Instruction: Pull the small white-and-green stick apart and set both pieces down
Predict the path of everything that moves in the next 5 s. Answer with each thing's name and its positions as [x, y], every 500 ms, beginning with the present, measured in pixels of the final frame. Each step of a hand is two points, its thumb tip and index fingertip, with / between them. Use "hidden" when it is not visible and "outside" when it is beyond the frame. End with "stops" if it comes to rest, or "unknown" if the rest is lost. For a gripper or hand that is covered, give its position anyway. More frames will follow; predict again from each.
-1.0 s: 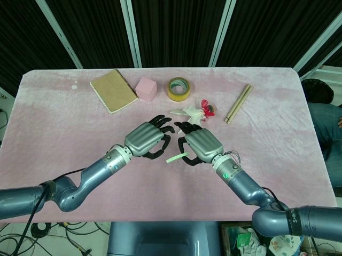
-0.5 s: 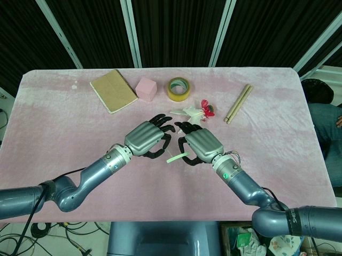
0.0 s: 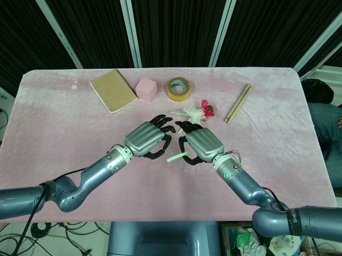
long pale green stick piece: [178, 156] [178, 156] [185, 151] [198, 149] [213, 157] [213, 164] [212, 163] [212, 167] stops
short pale green stick piece: [169, 153] [168, 152] [165, 149] [150, 146] [124, 146] [110, 153] [113, 160] stops
left robot hand: [164, 150]/[164, 148] [163, 150]/[164, 148] [156, 147]/[156, 145] [145, 143]/[145, 141] [119, 143]/[119, 141] [104, 152]/[104, 149] [107, 159]/[107, 156] [111, 166]/[120, 146] [106, 158]/[115, 128] [75, 164]/[80, 130] [46, 183]/[45, 147]
right robot hand: [183, 156]/[183, 153] [184, 156]/[184, 152] [190, 154]/[190, 150] [203, 150]/[203, 146] [218, 159]/[218, 155] [218, 166]/[219, 162] [216, 165]/[216, 161] [216, 171]/[212, 155] [224, 168]/[220, 135] [265, 166]/[271, 131] [294, 182]/[306, 145]

